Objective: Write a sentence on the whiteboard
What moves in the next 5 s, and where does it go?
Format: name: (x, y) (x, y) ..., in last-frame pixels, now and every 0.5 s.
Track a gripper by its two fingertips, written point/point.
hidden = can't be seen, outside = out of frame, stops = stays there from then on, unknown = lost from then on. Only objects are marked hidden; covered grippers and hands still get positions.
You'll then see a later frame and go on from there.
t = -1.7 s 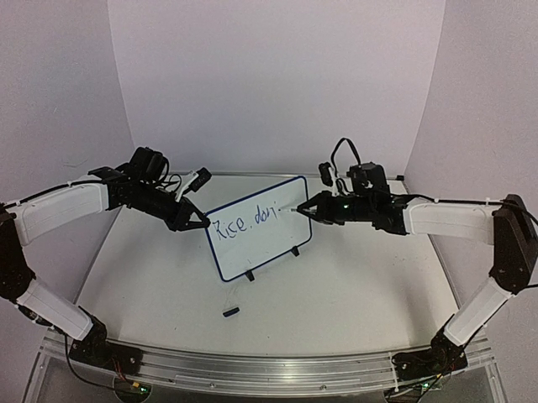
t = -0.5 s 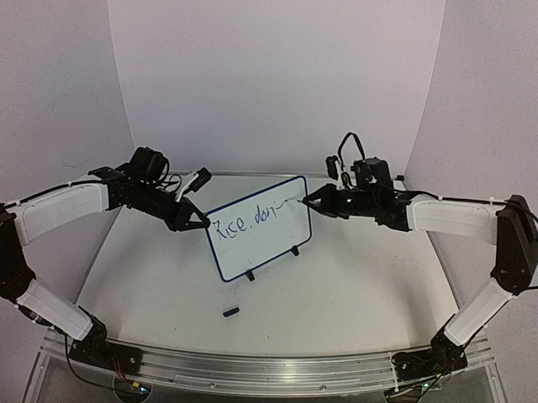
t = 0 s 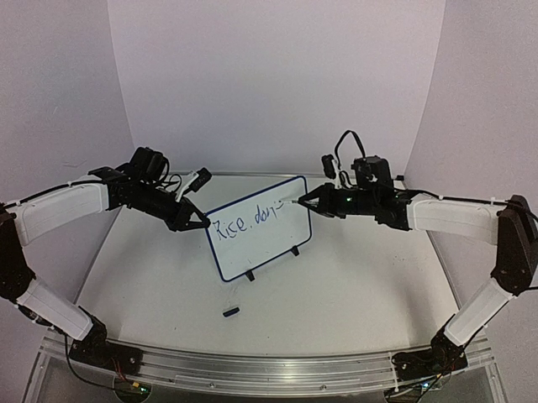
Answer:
white marker pen: (298, 201) (297, 200) (296, 203) (297, 212) (298, 212) (308, 202) (308, 202) (287, 223) (256, 250) (250, 251) (247, 253)
right gripper: (298, 202)/(298, 198) (297, 201)/(298, 197) (297, 204)/(298, 200) (297, 213)/(298, 209) (298, 213)/(299, 209) (308, 203)/(309, 199) (309, 204)/(310, 200) (287, 225)/(288, 220) (257, 252)/(257, 248) (251, 253)/(251, 249) (248, 255)/(248, 251)

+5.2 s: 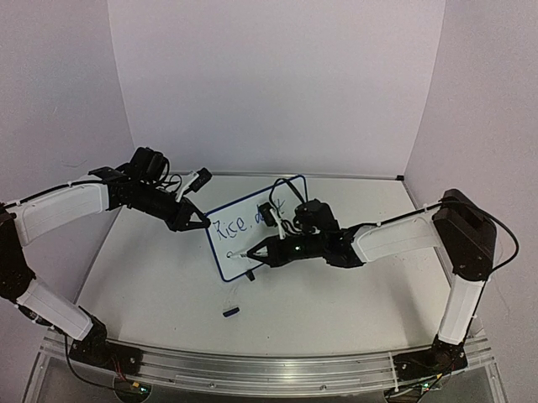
white marker pen: (246, 254) (248, 254) (249, 252) (251, 255) (251, 266) (251, 263) (251, 253) (254, 250) (252, 249) (252, 252) (254, 254)
right gripper: (247, 256)/(247, 252) (249, 256)/(249, 252) (250, 254)/(250, 250) (251, 256)/(251, 252) (252, 267)/(251, 263) (251, 264)/(251, 260) (252, 255)/(252, 250) (255, 252)/(255, 248) (253, 251)/(253, 247) (253, 253)/(253, 249) (254, 255)/(254, 251)

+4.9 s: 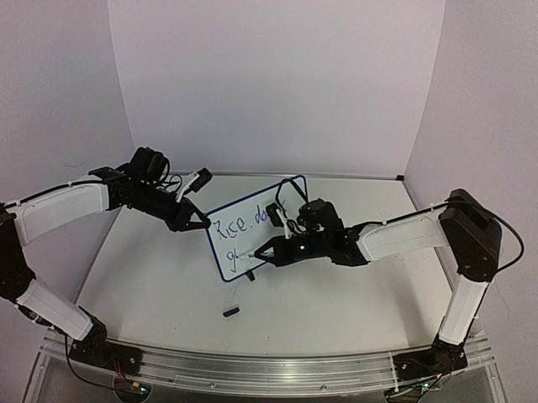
white marker pen: (254, 255) (253, 248) (252, 244) (252, 244) (255, 245) (255, 245) (256, 247) (258, 250) (259, 252) (262, 244) (263, 237)
right gripper: (254, 256)/(254, 252) (254, 250)/(254, 246) (253, 246)/(253, 242) (252, 246)/(252, 242) (255, 247)/(255, 242) (256, 247)/(256, 243) (257, 249)/(257, 244) (258, 252)/(258, 248) (259, 254)/(259, 249) (262, 245)/(262, 241) (263, 239)/(264, 234)

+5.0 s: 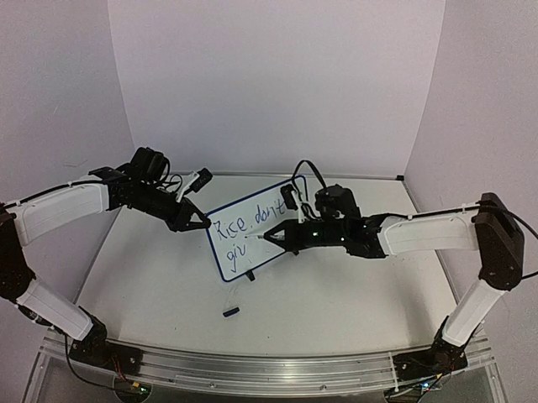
white marker pen: (263, 237) (264, 241) (265, 243) (269, 241) (268, 238) (266, 243) (267, 245) (271, 244) (270, 240) (267, 240) (266, 241)

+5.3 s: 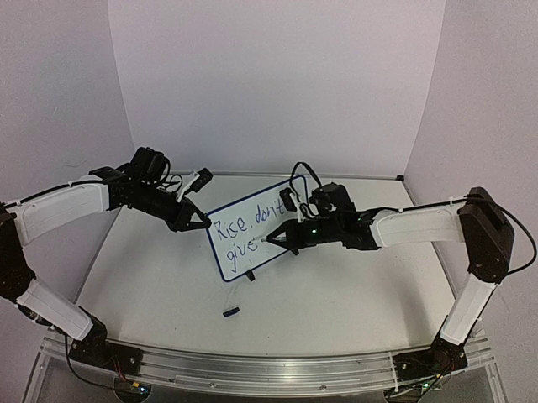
white marker pen: (266, 240) (268, 236) (270, 237) (275, 236) (280, 233) (281, 237) (282, 239) (282, 240) (285, 237) (285, 231) (285, 230)
right gripper: (266, 241)/(266, 237) (268, 237)/(268, 233) (270, 239)/(270, 234) (275, 238)/(275, 234) (280, 235)/(281, 230) (282, 239)/(282, 234) (282, 240)/(282, 236) (282, 242)/(282, 238) (285, 238)/(285, 234) (285, 232)/(286, 228) (285, 232)/(286, 228)

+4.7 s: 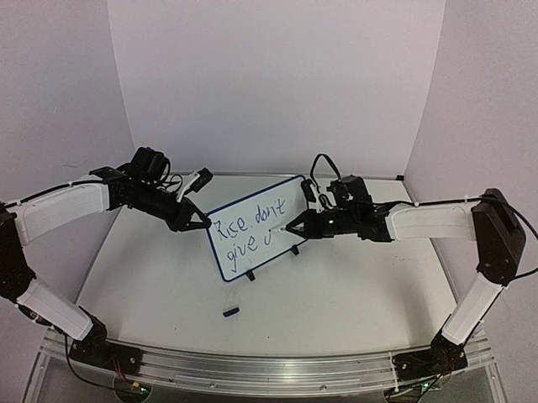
white marker pen: (285, 228) (286, 232) (286, 235) (288, 236) (290, 232) (290, 229) (290, 235) (290, 245) (293, 245) (291, 236) (289, 231)
right gripper: (285, 230)/(286, 226) (286, 233)/(286, 229) (286, 236)/(287, 232) (288, 237)/(288, 233) (290, 233)/(290, 229) (290, 231)/(290, 227) (290, 236)/(290, 232) (290, 247)/(291, 242) (294, 247)/(294, 243) (291, 237)/(291, 233) (289, 232)/(289, 228)

